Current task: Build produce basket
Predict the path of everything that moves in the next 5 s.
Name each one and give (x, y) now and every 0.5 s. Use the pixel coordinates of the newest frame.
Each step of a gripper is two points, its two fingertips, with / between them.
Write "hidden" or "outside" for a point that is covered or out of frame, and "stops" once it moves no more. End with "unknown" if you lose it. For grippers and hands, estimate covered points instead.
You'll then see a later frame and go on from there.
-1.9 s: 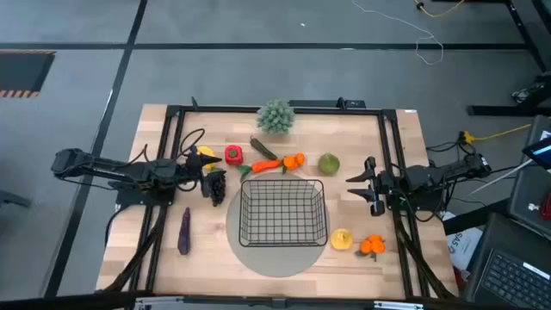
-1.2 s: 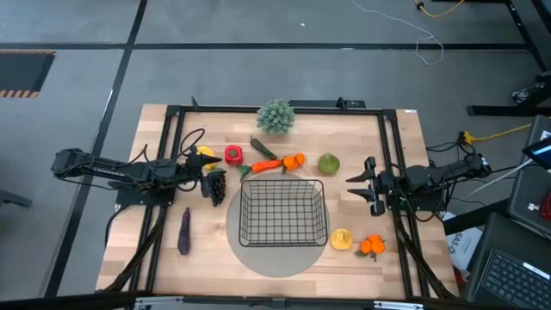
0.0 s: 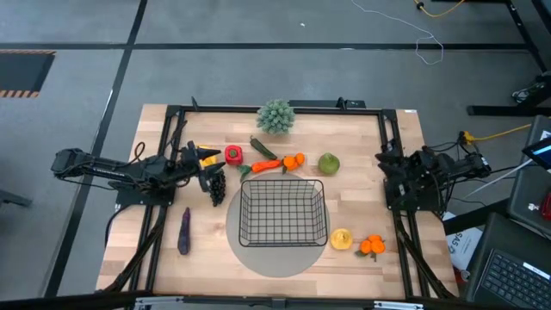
robot's left gripper: (221, 152)/(226, 162) (221, 151)/(225, 159) (224, 158)/(223, 166) (210, 144)/(208, 157) (221, 150)/(218, 162) (225, 149)/(226, 160) stops
robot's right gripper: (379, 164)/(377, 154) (363, 177)/(360, 168) (372, 178)/(366, 172) (411, 155)/(405, 145) (369, 143)/(373, 136) (350, 160)/(356, 154) (333, 156)/(339, 151) (326, 161)/(331, 156) (326, 159)/(331, 154) (329, 160)/(335, 155) (331, 161)/(336, 156)

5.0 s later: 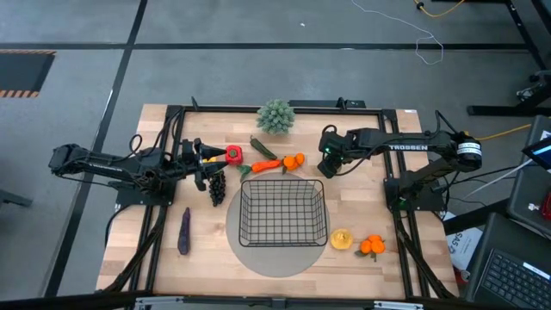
green pear: hidden hidden hidden (312, 152) (290, 195) (271, 229) (262, 228) (257, 227) stops
robot's right gripper: (331, 161)/(336, 156) (333, 158)/(333, 158) (329, 157)/(329, 157) (315, 145)/(315, 145) (302, 151)/(302, 151) (293, 167)/(293, 167) (288, 167)/(288, 167) (297, 175)/(297, 175) (321, 170)/(321, 170) (336, 173)/(336, 173) (334, 168)/(334, 168)

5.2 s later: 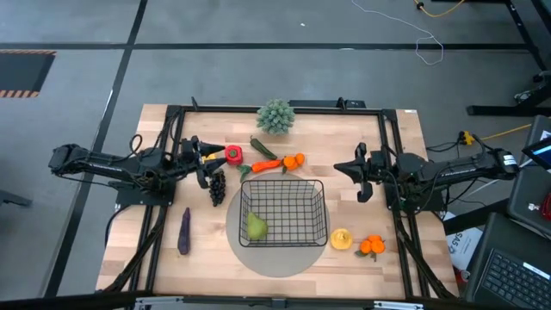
robot's left gripper: (225, 147)/(228, 158) (209, 110)/(217, 124) (215, 135)/(223, 146) (222, 136)/(229, 146) (223, 131)/(230, 142) (229, 143)/(235, 154) (230, 146)/(236, 156) (234, 150)/(239, 160) (233, 150)/(239, 160) (234, 153)/(237, 158) (235, 153)/(235, 153)

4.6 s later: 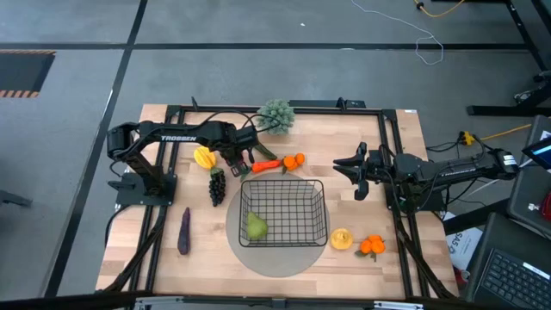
green pear: (257, 227) (257, 227) (257, 227) (257, 227) (257, 227) (257, 227) (257, 227) (257, 225) (257, 221) (257, 218) (261, 212)
red bell pepper: (233, 155) (235, 150) (240, 150) (258, 168) (277, 186) (282, 194) (288, 196) (289, 198) (289, 201) stops
robot's left gripper: (235, 153)/(237, 158) (235, 152)/(235, 152) (243, 140)/(243, 140) (268, 169)/(268, 169) (280, 184)/(280, 184) (286, 190)/(286, 190) (291, 193)/(291, 193) (291, 193)/(291, 193) (293, 192)/(293, 195) (293, 192)/(293, 195) (258, 191)/(258, 192)

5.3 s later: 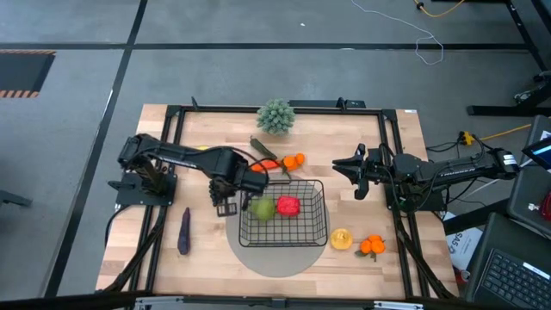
robot's left gripper: (226, 190)/(226, 191) (212, 171)/(212, 171) (200, 158)/(202, 160) (198, 149)/(207, 151) (207, 151)/(215, 152) (198, 156)/(206, 155) (202, 154)/(210, 153) (202, 158)/(210, 158) (203, 158)/(209, 160) (204, 156)/(209, 158) (207, 156)/(208, 156)

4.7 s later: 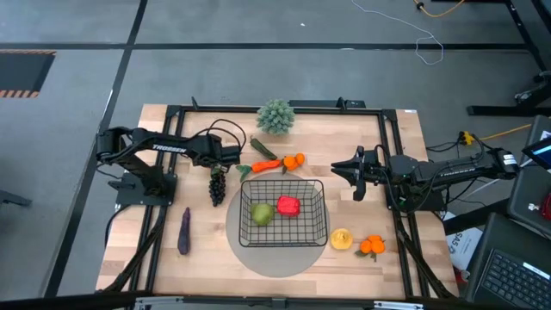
yellow starfruit: hidden hidden (220, 140) (253, 147) (263, 182) (264, 196) (274, 207) (284, 214) (293, 216) stops
robot's left gripper: (206, 157)/(208, 158) (207, 155)/(207, 155) (219, 141)/(219, 141) (251, 150)/(251, 150) (258, 185)/(258, 185) (258, 201)/(258, 201) (269, 206)/(269, 206) (278, 214)/(278, 214) (288, 215)/(288, 216) stops

